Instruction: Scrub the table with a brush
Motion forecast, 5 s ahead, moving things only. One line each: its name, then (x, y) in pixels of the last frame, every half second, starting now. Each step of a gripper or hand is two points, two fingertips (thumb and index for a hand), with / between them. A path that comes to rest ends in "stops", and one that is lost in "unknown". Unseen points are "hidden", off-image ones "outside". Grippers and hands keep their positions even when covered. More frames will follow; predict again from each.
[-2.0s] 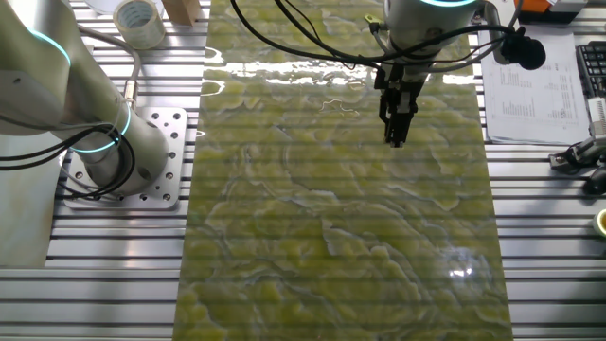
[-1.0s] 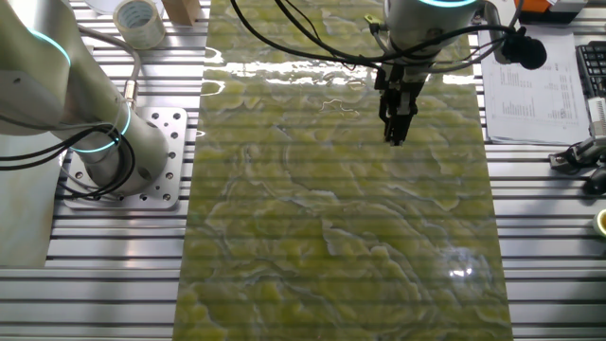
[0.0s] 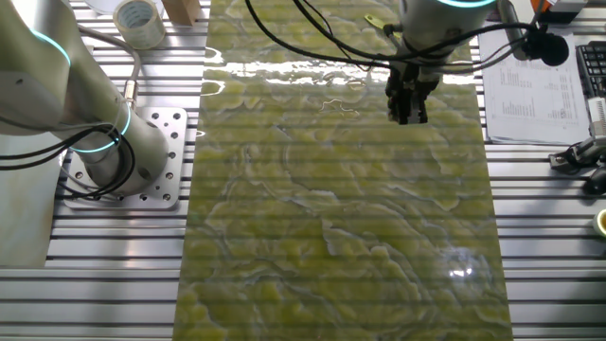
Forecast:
black robot gripper: (397, 123)/(419, 122) (413, 128)/(435, 126) (419, 114)/(441, 110) (417, 85)/(440, 82) (420, 65)/(442, 60) (423, 54)/(443, 48) (422, 54)/(440, 46) (419, 52)/(437, 42) (412, 43)/(430, 36) (404, 36)/(420, 32) (399, 29)/(414, 26)

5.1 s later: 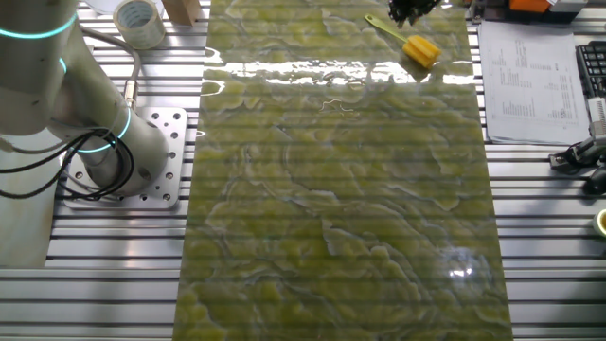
black robot gripper: (398, 27)/(413, 25) (389, 20)/(407, 17) (388, 23)/(407, 18) (394, 27)/(408, 23) (394, 27)/(408, 23) (392, 28)/(406, 24) (390, 31)/(403, 26) (387, 33)/(401, 28) (385, 31)/(398, 26) (384, 31)/(398, 25) (379, 30)/(397, 23)

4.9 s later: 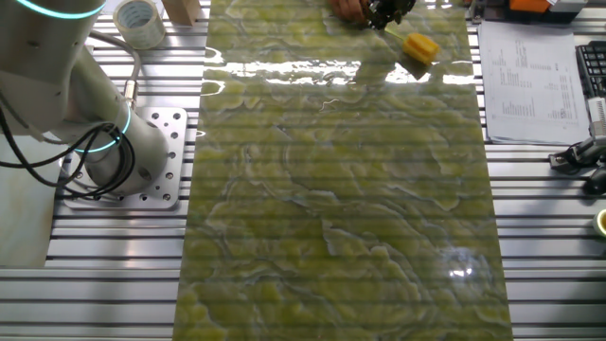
yellow sponge brush with green handle: (405, 40) (397, 40) (390, 40) (384, 39) (376, 39) (372, 35) (370, 33) (370, 36) (375, 43) stops
black robot gripper: (381, 29)/(399, 23) (372, 30)/(392, 22) (371, 32)/(390, 23) (366, 34)/(386, 24) (361, 36)/(380, 26) (360, 35)/(373, 28) (358, 34)/(370, 27) (353, 33)/(366, 27) (350, 31)/(362, 27) stops
human hand: (368, 14)/(363, 23) (361, 15)/(351, 22) (354, 16)/(343, 23) (349, 16)/(339, 24) (341, 17)/(329, 24) (336, 15)/(326, 23) (333, 14)/(323, 22) (334, 16)/(324, 23) (338, 18)/(330, 25) stops

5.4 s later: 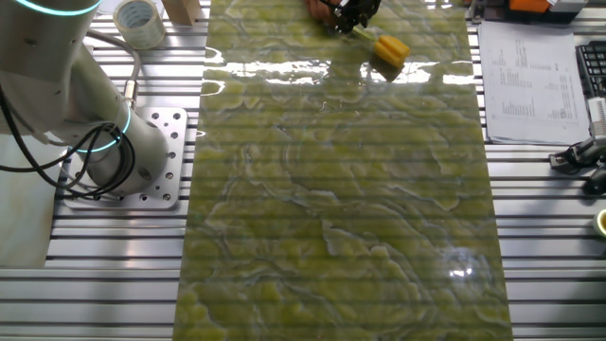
yellow sponge brush with green handle: (376, 42) (374, 42) (372, 43) (371, 47) (370, 53) (367, 60) (362, 66) (358, 73) (357, 75) (355, 73) (352, 67)
black robot gripper: (345, 34)/(365, 27) (350, 33)/(365, 27) (355, 32)/(364, 27) (356, 35)/(365, 31) (358, 38)/(368, 35) (359, 42)/(369, 40) (358, 46)/(368, 46) (357, 51)/(367, 52) (356, 55)/(366, 56) (355, 52)/(365, 54) (355, 48)/(365, 50)
human hand: (338, 17)/(330, 25) (335, 10)/(327, 15) (332, 3)/(323, 6) outside outside outside outside outside outside outside outside

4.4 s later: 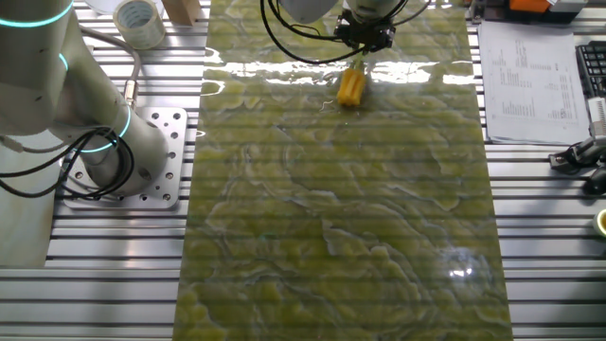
yellow sponge brush with green handle: (355, 74) (353, 69) (349, 61) (347, 56) (353, 63) (357, 75) (356, 81) (355, 83) (353, 82) (350, 81) (346, 76)
black robot gripper: (355, 53)/(365, 55) (355, 49)/(365, 51) (353, 41)/(363, 43) (352, 36)/(362, 39) (355, 43)/(365, 45) (355, 55)/(365, 57) (354, 62)/(365, 64) (354, 65)/(365, 66) (353, 64)/(364, 65) (351, 61)/(362, 63) (349, 55)/(359, 58)

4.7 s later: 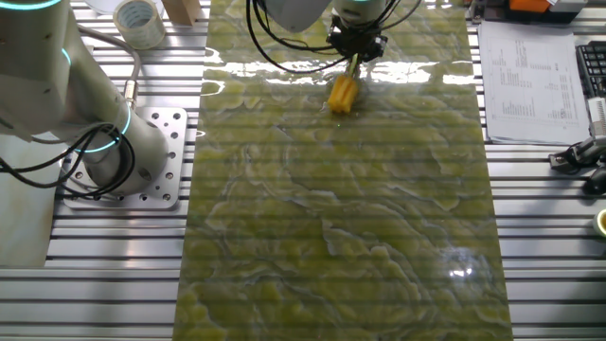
yellow sponge brush with green handle: (348, 81) (344, 72) (340, 64) (336, 56) (340, 57) (341, 58) (341, 60) (340, 60) (338, 58) (340, 60) (344, 66)
black robot gripper: (350, 60)/(361, 63) (348, 52)/(358, 55) (347, 45)/(356, 48) (345, 37)/(354, 42) (345, 38)/(355, 42) (346, 39)/(356, 43) (346, 41)/(356, 45) (345, 41)/(355, 45) (345, 40)/(354, 44) (346, 41)/(355, 45) (348, 46)/(358, 50)

